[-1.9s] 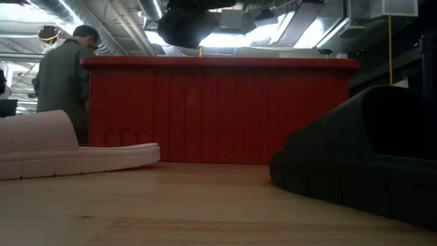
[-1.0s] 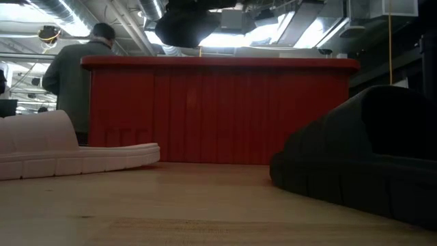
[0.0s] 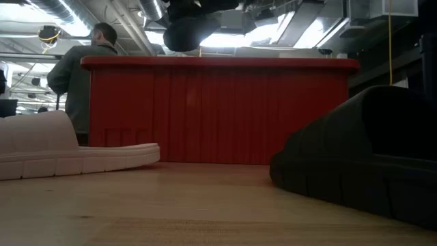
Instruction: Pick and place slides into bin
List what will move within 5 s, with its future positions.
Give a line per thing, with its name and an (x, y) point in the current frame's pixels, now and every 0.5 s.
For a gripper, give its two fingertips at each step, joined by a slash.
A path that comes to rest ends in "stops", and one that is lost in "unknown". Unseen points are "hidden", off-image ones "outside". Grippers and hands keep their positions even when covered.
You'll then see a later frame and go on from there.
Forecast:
black slide sandal: (190, 31) (194, 26) (211, 29) (227, 22) (258, 32) (264, 48) hidden hidden hidden hidden hidden
left gripper: (176, 23)/(193, 20) (174, 22)/(191, 16) (173, 6)/(179, 2) outside outside outside outside outside outside outside outside
right gripper: (195, 18)/(197, 10) (197, 17)/(200, 10) (210, 25)/(206, 18) (226, 17)/(221, 11) (258, 30)/(253, 24) (269, 52)/(263, 46) (288, 83)/(281, 79) (293, 95)/(285, 92) (297, 102)/(289, 99) (298, 105)/(290, 102) (297, 107)/(289, 104)

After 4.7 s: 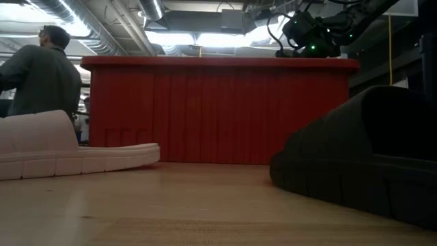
right gripper: (298, 105)/(290, 103) (296, 108)/(288, 105) (295, 111)/(287, 108) (293, 115)/(284, 112) (292, 122)/(279, 119) (294, 123)/(275, 119) (292, 109)/(270, 108) (284, 74)/(261, 80) (276, 40)/(251, 51) outside outside

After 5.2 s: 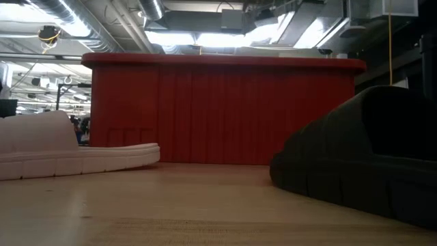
black slide sandal: (372, 159) (372, 159) (372, 159) (372, 159) (371, 159) (368, 159) (365, 160) (355, 147) (318, 82) (281, 16) (247, 2)

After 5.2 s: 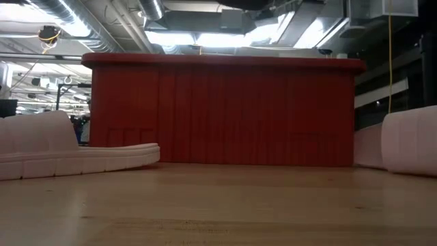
black slide sandal: (244, 1) (244, 4) (231, 12) (228, 23) (230, 35) (229, 38) (229, 40) (232, 52) hidden hidden hidden
left gripper: outside outside outside outside outside outside outside (183, 2)/(180, 1) (181, 10)/(178, 7) (178, 18)/(176, 14) (178, 19)/(176, 15)
right gripper: outside outside outside (238, 18)/(230, 14) (239, 32)/(231, 28) (238, 35)/(230, 31) (238, 38)/(230, 34) (240, 51)/(232, 47) (246, 73)/(237, 70) (251, 96)/(243, 93) (255, 107)/(247, 104)

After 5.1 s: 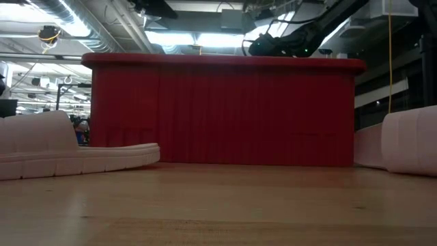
right gripper: (256, 109)/(248, 107) (256, 111)/(248, 108) (257, 109)/(249, 107) (262, 124)/(254, 122) (264, 125)/(252, 122) (267, 125)/(249, 122) (270, 114)/(249, 111) (274, 89)/(251, 87) (273, 55)/(253, 54) (272, 22)/(255, 20) outside

